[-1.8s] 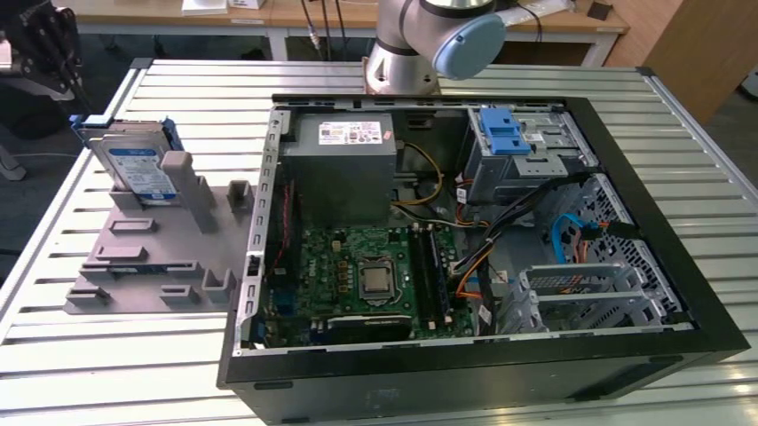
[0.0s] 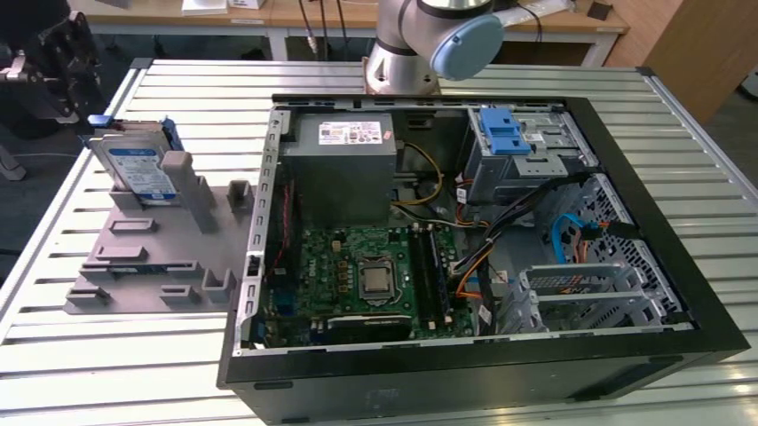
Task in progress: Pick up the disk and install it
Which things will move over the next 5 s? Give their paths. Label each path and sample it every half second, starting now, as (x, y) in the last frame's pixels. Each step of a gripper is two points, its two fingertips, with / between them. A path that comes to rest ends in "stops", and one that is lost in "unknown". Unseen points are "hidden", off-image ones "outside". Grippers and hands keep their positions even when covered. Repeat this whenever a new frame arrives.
gripper: (104, 114)/(90, 140) (109, 119)/(95, 145) (113, 125)/(99, 151) (116, 130)/(103, 156) (117, 136)/(107, 158) stops

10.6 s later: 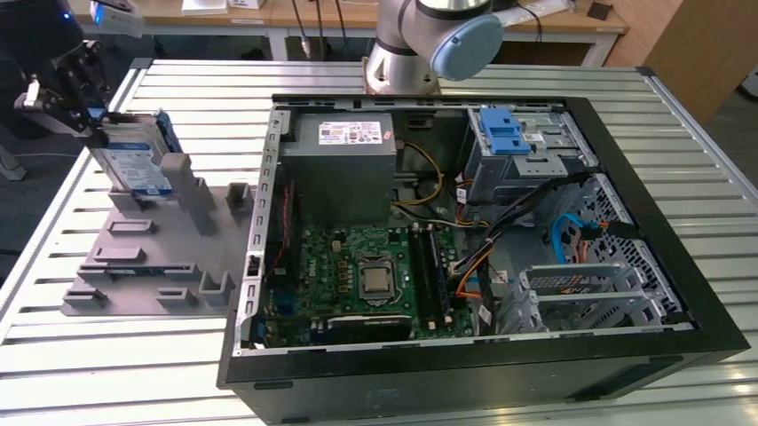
hard disk in blue caddy: (136, 156) (134, 154) (133, 151) (131, 149) (130, 147) (129, 146) (128, 143) (126, 140) (125, 137) (123, 134) (121, 130)
gripper: (112, 138)/(103, 152) (111, 136)/(102, 150) (109, 133)/(100, 147) (107, 131)/(99, 145) (106, 129)/(97, 143) (104, 126)/(95, 140) (103, 124)/(94, 138) (101, 120)/(91, 134) (99, 117)/(89, 131) (97, 114)/(87, 128) (94, 111)/(85, 125)

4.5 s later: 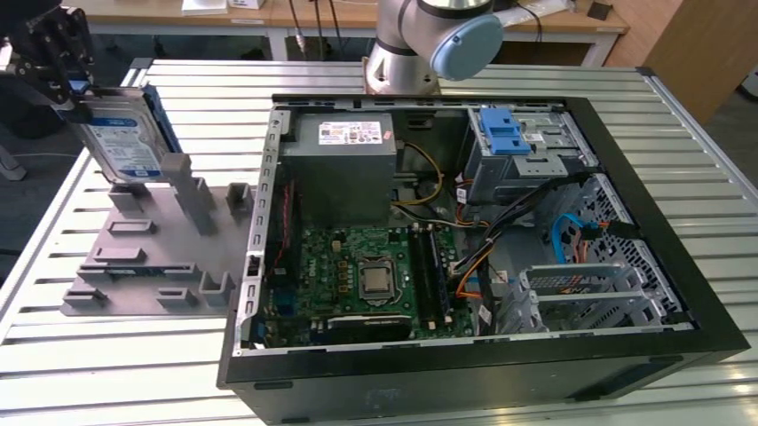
hard disk in blue caddy: (123, 134) (121, 130) (119, 127) (118, 124) (116, 121) (114, 117) (112, 113) (109, 109) (107, 105) (105, 101) (103, 97)
gripper: (97, 114)/(87, 128) (94, 111)/(85, 125) (92, 107)/(82, 121) (90, 103)/(80, 118) (88, 100)/(77, 114) (86, 97)/(75, 111) (82, 91)/(71, 105) (79, 87)/(68, 101) (77, 83)/(66, 97) (75, 80)/(63, 94) (71, 74)/(59, 88)

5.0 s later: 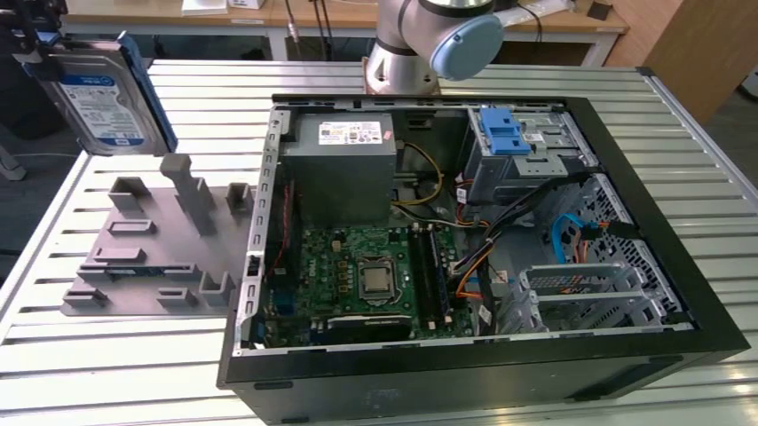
hard disk in blue caddy: (103, 97) (99, 89) (94, 80) (89, 72) (85, 64) (82, 59) (79, 55) (77, 50) (73, 44) (70, 39) (67, 34)
gripper: (71, 74)/(59, 88) (65, 65)/(53, 79) (60, 56)/(47, 70) (53, 46)/(40, 59) (47, 36)/(33, 49) (42, 29)/(28, 42) (40, 25)/(25, 38) (36, 20)/(22, 33) (32, 14)/(17, 27) (29, 8)/(14, 21) (26, 3)/(10, 16)

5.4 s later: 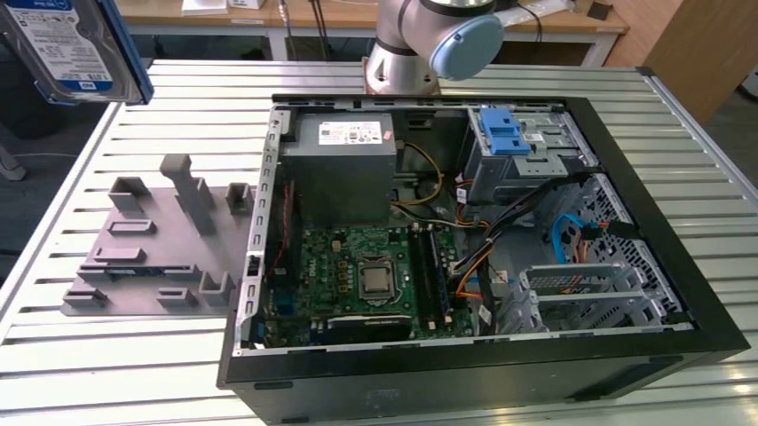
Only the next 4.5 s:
hard disk in blue caddy: (65, 30) (62, 24) (58, 19) (55, 13) (51, 8) (48, 7) (43, 11) (38, 16) (44, 20) (58, 23)
gripper: outside/(6, 10) outside/(2, 4) outside outside outside outside outside outside outside outside

